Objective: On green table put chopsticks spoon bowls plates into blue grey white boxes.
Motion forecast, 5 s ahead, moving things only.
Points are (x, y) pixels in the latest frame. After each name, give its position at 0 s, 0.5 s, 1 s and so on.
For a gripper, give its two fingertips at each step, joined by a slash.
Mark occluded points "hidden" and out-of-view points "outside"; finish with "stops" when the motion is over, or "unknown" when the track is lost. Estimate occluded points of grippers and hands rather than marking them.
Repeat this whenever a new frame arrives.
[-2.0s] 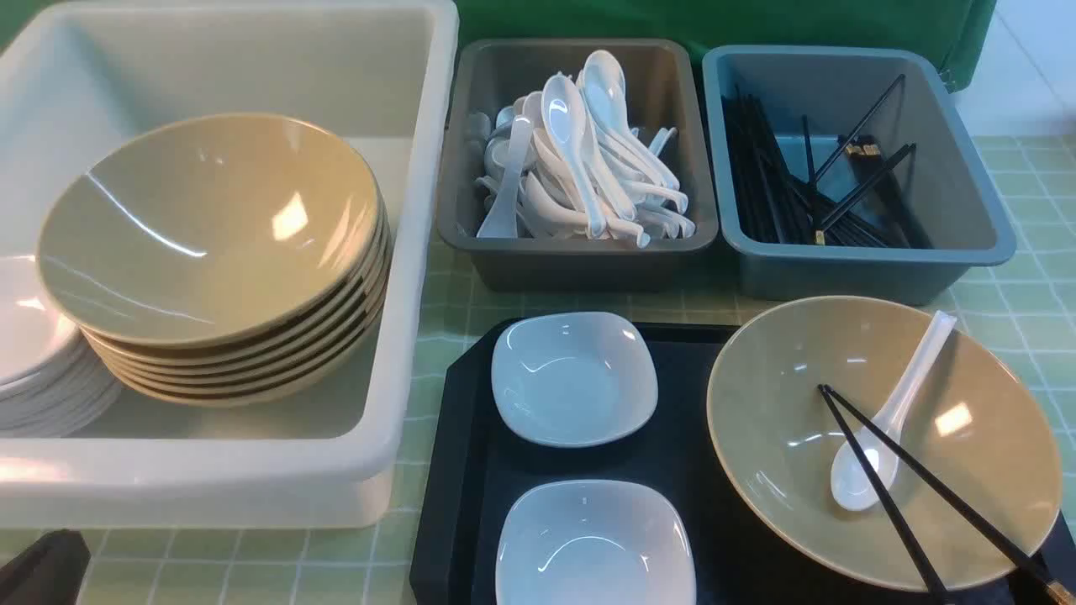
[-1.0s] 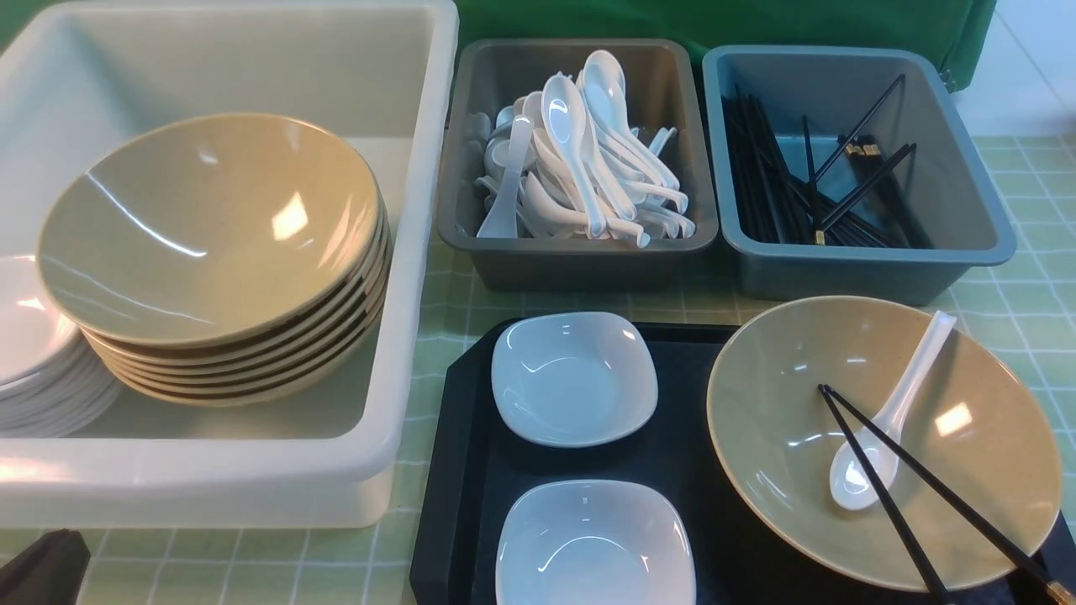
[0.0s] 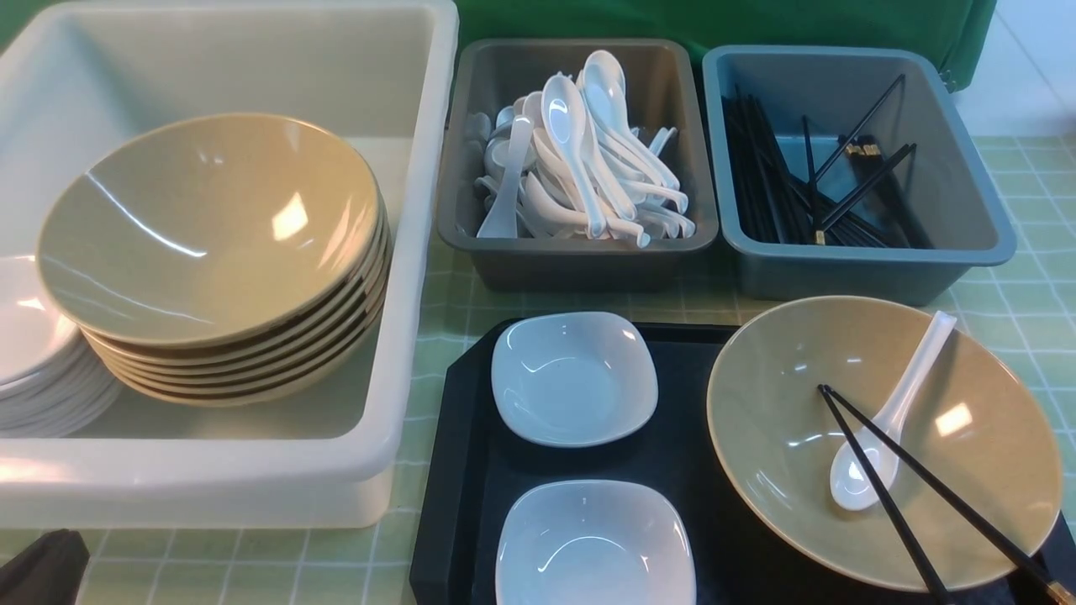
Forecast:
black chopstick: (889, 501) (889, 501) (889, 501) (889, 501) (889, 501) (889, 501) (889, 501) (895, 500) (922, 498) (912, 430) (854, 267)
black chopstick: (948, 494) (948, 494) (948, 494) (948, 494) (948, 494) (948, 494) (948, 494) (948, 494) (947, 493) (922, 428) (863, 268)
robot's left gripper: (79, 549)/(79, 549) (42, 500)/(42, 500) (15, 454)/(15, 454) outside outside (186, 298)/(186, 298) (532, 435)/(532, 435) (554, 430)/(554, 430) (554, 417)/(554, 417) (554, 398)/(554, 398) (551, 344)/(551, 344)
robot's right gripper: outside outside outside outside outside outside (921, 435)/(990, 408) (853, 475)/(935, 436) (910, 485)/(925, 478) (887, 425)/(902, 417) (857, 131)/(872, 130)

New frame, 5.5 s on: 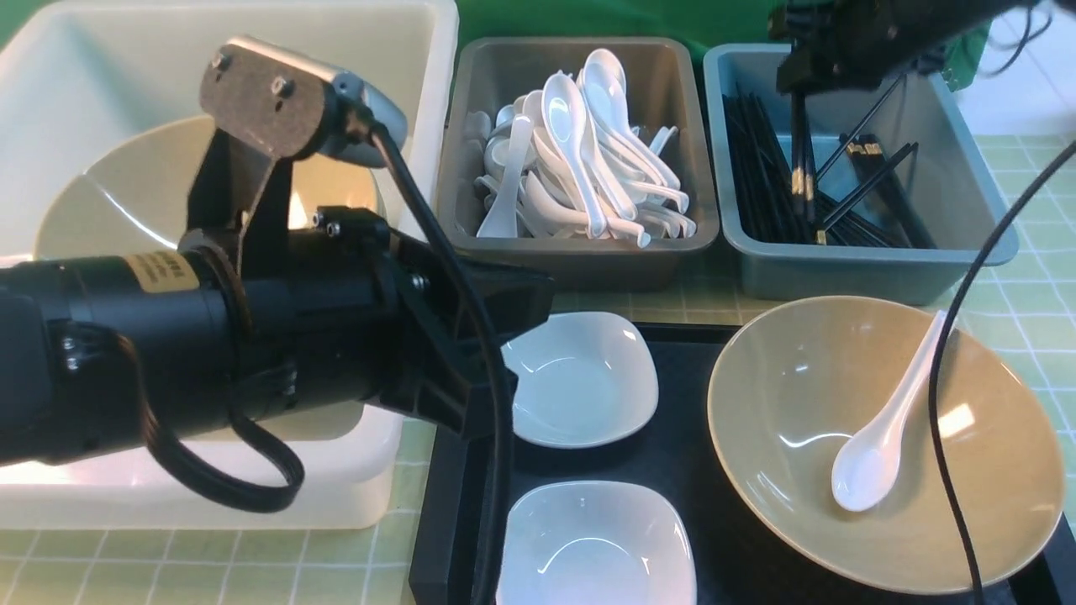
black chopstick: (797, 104) (786, 152) (783, 178) stops
black chopstick: (805, 108) (812, 158) (814, 188) stops
white soup spoon: (888, 422) (888, 422) (888, 422) (888, 422) (886, 419) (858, 362) (743, 127) (646, 99) (622, 115) (616, 129) (612, 138)
robot's left gripper: (550, 296)/(550, 296) (543, 267)/(543, 267) (452, 323)/(452, 324) (448, 374)/(448, 374) (456, 410)/(456, 410) (459, 415)/(459, 415) (465, 366)/(465, 366) (527, 358)/(528, 358) (530, 332)/(530, 332) (497, 320)/(518, 333) (559, 353)/(633, 366)
robot's right gripper: (800, 61)/(812, 65) (790, 117)/(824, 125) (824, 62)/(881, 65) (880, 343)/(942, 373) (854, 391)/(906, 417) (858, 356)/(887, 367) (761, 78)/(789, 83) (618, 53)/(639, 55) (602, 80)/(656, 80) outside (903, 249)/(906, 246)

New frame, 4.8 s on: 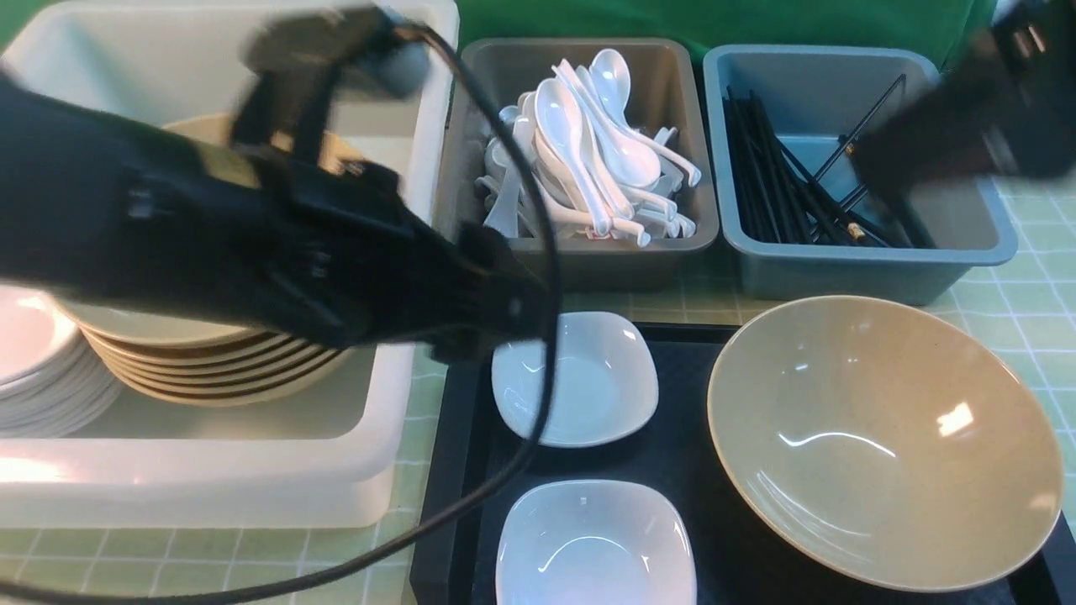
large tan bowl: (884, 444) (884, 444) (879, 445) (786, 410) (419, 198) (199, 124) (193, 211) (189, 219) (200, 217) stops
small white square dish: (575, 380) (575, 380) (575, 380) (575, 380) (575, 380) (575, 380) (575, 380) (575, 380) (573, 384) (566, 393) (617, 403)
robot's left gripper: (491, 297)/(551, 316) (666, 379)/(735, 388) (736, 410)/(788, 422) (733, 354)/(735, 355) (347, 52)/(349, 51) (111, 237)/(113, 236) (90, 266)/(126, 236) outside/(91, 200) (139, 161)/(237, 156) (416, 301)/(463, 339) (421, 288)/(457, 316)
robot's right gripper: (861, 107)/(875, 99) (963, 376)/(965, 372) (1012, 381)/(1015, 377) (1018, 375)/(1022, 369) (901, 306)/(905, 299) (808, 300)/(812, 292) (760, 313)/(767, 305) (670, 357)/(716, 349) (675, 348)/(720, 355) (636, 356)/(661, 361) (688, 317)/(693, 318)

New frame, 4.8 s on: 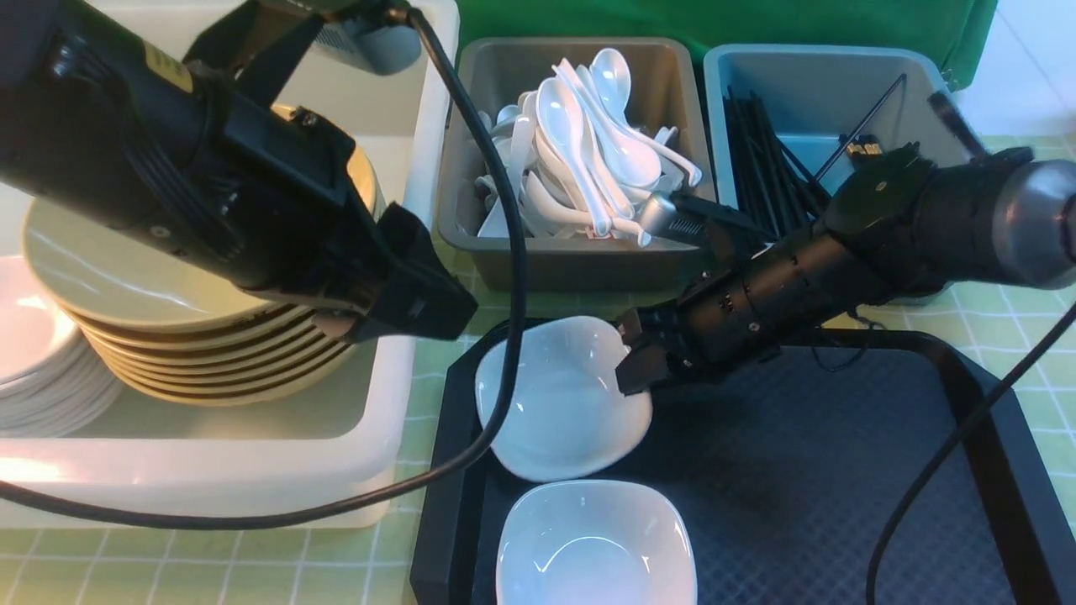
small white square dish: (563, 398) (707, 452) (821, 513) (827, 515) (829, 516) (829, 511) (790, 426) (513, 88) (265, 180) (16, 271) (0, 307)
robot's left gripper: (424, 289)/(461, 318) (419, 295)/(454, 324) (459, 256)/(496, 283) (562, 325)/(615, 354) (731, 378)/(777, 428) (775, 465)/(814, 503) (812, 397)/(813, 399) (339, 12)/(342, 12) outside outside outside
robot's right gripper: (641, 360)/(648, 361) (831, 316)/(837, 317) (923, 473)/(934, 475) (898, 457)/(962, 461) (1032, 407)/outside outside outside (904, 365)/(934, 298) (561, 404)/(562, 398) (509, 391)/(511, 384) (499, 359)/(502, 349)

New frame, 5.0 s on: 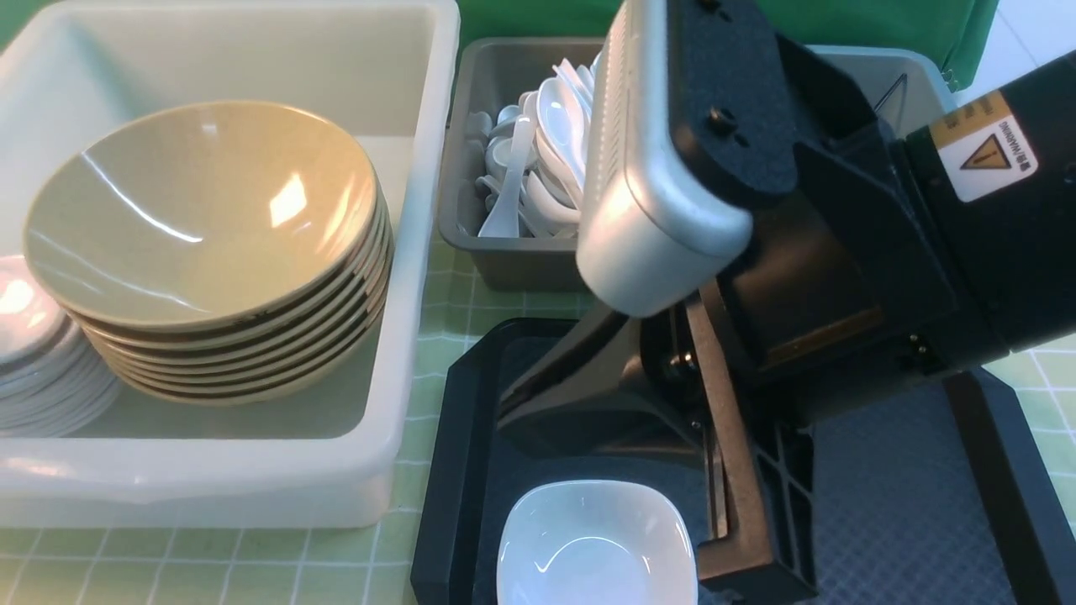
small white square dish: (595, 563) (595, 563) (595, 563) (595, 563) (592, 564) (525, 509) (252, 211) (89, 167) (0, 292) stops
robot's left gripper: outside outside (389, 245)/(451, 268) (576, 423)/(580, 476) (604, 467)/(597, 515) (598, 505)/(597, 509) (400, 145)/(402, 146) outside outside outside (215, 184)/(287, 193)
robot's right gripper: (499, 359)/(502, 348) (559, 350)/(564, 338) (905, 283)/(914, 274) (1013, 408)/(1022, 394) (1015, 414)/(1026, 399) (1011, 386)/(1024, 369) (942, 295)/(953, 273) (595, 312)/(601, 287) (584, 317)/(589, 292) (609, 274)/(617, 250) (902, 163)/(919, 155)

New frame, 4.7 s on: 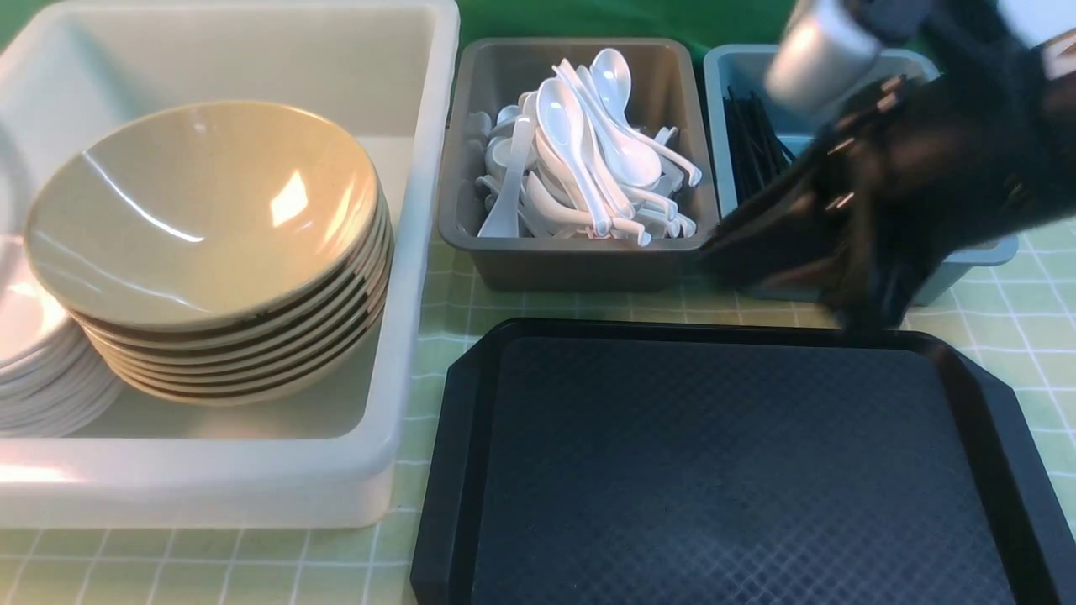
robot's left gripper: outside/(10, 165) (303, 237)/(331, 245) (249, 524)/(249, 524) outside (66, 571)/(66, 571) (31, 487)/(31, 487) (76, 544)/(76, 544) stops
robot's right gripper: (721, 210)/(734, 193) (1040, 173)/(1062, 163) outside outside outside outside outside outside outside outside outside

